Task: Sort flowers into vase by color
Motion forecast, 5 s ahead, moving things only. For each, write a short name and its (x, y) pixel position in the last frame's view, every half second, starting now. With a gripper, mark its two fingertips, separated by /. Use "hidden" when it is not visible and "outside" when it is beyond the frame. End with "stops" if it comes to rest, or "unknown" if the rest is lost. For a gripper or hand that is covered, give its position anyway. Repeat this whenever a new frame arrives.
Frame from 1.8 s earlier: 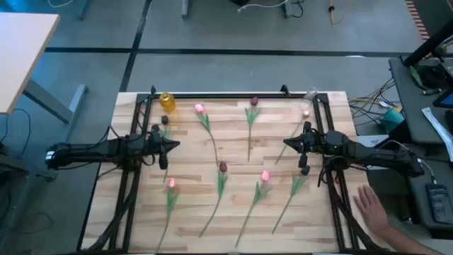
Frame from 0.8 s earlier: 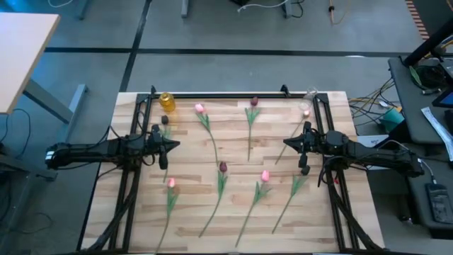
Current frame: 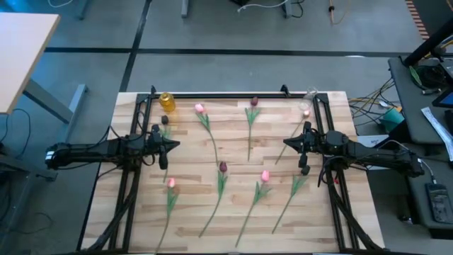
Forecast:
dark red tulip: (251, 127) (251, 127) (251, 127) (251, 127) (251, 127) (251, 127) (251, 127) (251, 127) (251, 127) (252, 125) (259, 114)
robot's right gripper: (283, 142)/(283, 142) (283, 141)/(283, 141) (284, 131)/(284, 131) (281, 131)/(281, 131) (288, 130)/(288, 130) (295, 125)/(295, 125) (268, 118)/(272, 120) (249, 116)/(255, 116) (248, 120)/(256, 120) (249, 120)/(252, 120) (251, 105)/(251, 105)

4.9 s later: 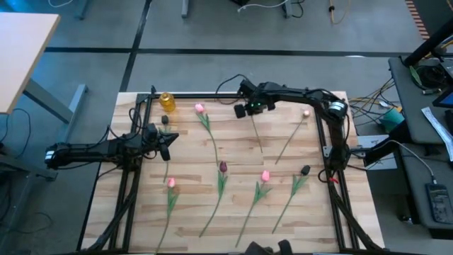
dark red tulip: (253, 118) (279, 99) (305, 80) (315, 71) (314, 70) (312, 71) (311, 76) hidden hidden hidden (308, 86)
robot's right gripper: (249, 111)/(250, 111) (267, 79)/(267, 79) (301, 68)/(302, 68) (315, 67)/(316, 67) (313, 62)/(313, 62) (310, 65)/(310, 64) (309, 69)/(312, 68) (307, 74)/(313, 73) (308, 81)/(315, 79) (310, 79)/(317, 77) (307, 82)/(307, 82)

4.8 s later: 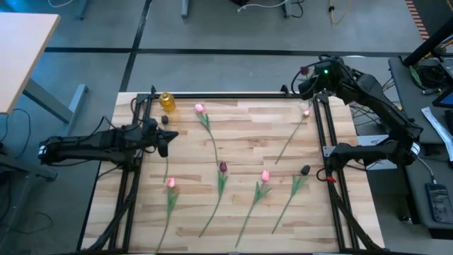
pink tulip: (168, 212) (168, 212) (168, 212) (170, 208) (179, 192) (187, 175) (188, 148) (175, 104) (165, 70) (164, 74) (163, 79)
robot's left gripper: (179, 135)/(179, 135) (181, 161)/(181, 161) (171, 201)/(171, 201) (168, 199)/(175, 199) (171, 195)/(174, 194) (188, 184)/(188, 184) (194, 118)/(195, 118) (165, 66)/(165, 66) (160, 61)/(160, 61) (153, 63)/(153, 63) (155, 68)/(155, 68)
robot's right gripper: (311, 80)/(315, 78) (302, 89)/(302, 89) (297, 95)/(297, 95) (293, 92)/(293, 92) (293, 90)/(293, 90) (292, 88)/(292, 88) (290, 82)/(290, 82) (287, 69)/(287, 69) stops

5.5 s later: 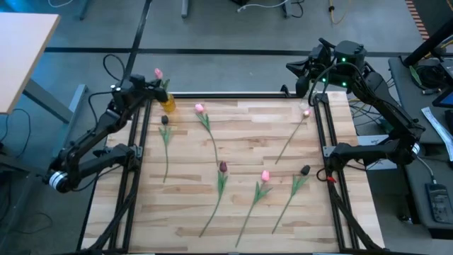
pink tulip: (165, 88) (168, 94) (173, 97) stops
black tulip: (292, 197) (292, 197) (292, 197) (292, 197) (292, 197) (292, 197) (292, 197) (292, 197) (292, 197) (292, 197) (288, 176)
robot's left gripper: (161, 80)/(161, 80) (158, 84)/(162, 85) (156, 87)/(162, 90) (167, 102)/(168, 104) (187, 126)/(187, 126) (189, 132)/(189, 132) stops
robot's right gripper: (287, 66)/(287, 65) (287, 66)/(287, 65) (287, 66)/(287, 66) (285, 82)/(285, 82) (276, 111)/(276, 111) (276, 138)/(276, 138) (284, 168)/(284, 168) (293, 185)/(296, 185) (293, 188)/(300, 190) (292, 189)/(299, 191) (289, 184)/(289, 184)

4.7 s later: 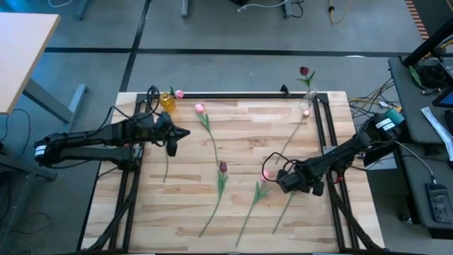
black tulip: (292, 197) (286, 163) (281, 129) (286, 97) (318, 83) (319, 81) (317, 79) (314, 83) (311, 87) stops
robot's left gripper: (190, 132)/(190, 132) (190, 132)/(190, 132) (190, 130)/(190, 130) (189, 118)/(189, 118) (187, 115)/(187, 115) (187, 114)/(187, 114) (187, 114)/(187, 114) (185, 114)/(185, 114) (186, 115)/(186, 115) (187, 120)/(187, 120) (192, 131)/(192, 131)
robot's right gripper: (292, 189)/(296, 190) (280, 172)/(280, 172) (247, 134)/(247, 134) (287, 90)/(287, 90) (320, 73)/(320, 73) (320, 68)/(320, 68) (318, 69)/(319, 69) (315, 76)/(319, 75) (317, 83)/(326, 81) (323, 83)/(332, 81) (313, 103)/(315, 102)

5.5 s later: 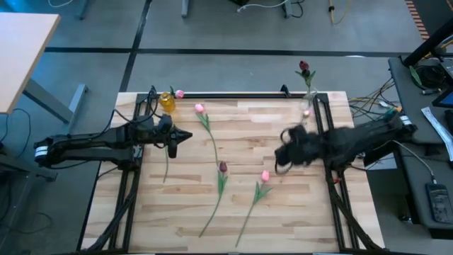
pink tulip: (253, 205) (253, 205) (253, 203) (253, 196) (252, 188) (227, 147) (219, 136) (217, 134) (216, 134) (216, 130) (195, 104)
robot's left gripper: (192, 135)/(192, 135) (192, 141)/(192, 141) (191, 143)/(191, 143) (190, 143)/(190, 143) (191, 145)/(191, 145) (193, 139)/(193, 139) (207, 125)/(206, 129) (218, 128)/(215, 134) (221, 131)/(218, 134) (219, 126)/(219, 126) (198, 98)/(198, 98)
robot's right gripper: (281, 147)/(281, 147) (266, 184)/(272, 183) (256, 199)/(264, 200) (251, 200)/(258, 201) (249, 180)/(250, 180) (224, 143)/(224, 143) (216, 132)/(216, 132) (216, 131)/(216, 131) (215, 131)/(215, 131) (214, 131)/(215, 129) (215, 130)/(220, 123)

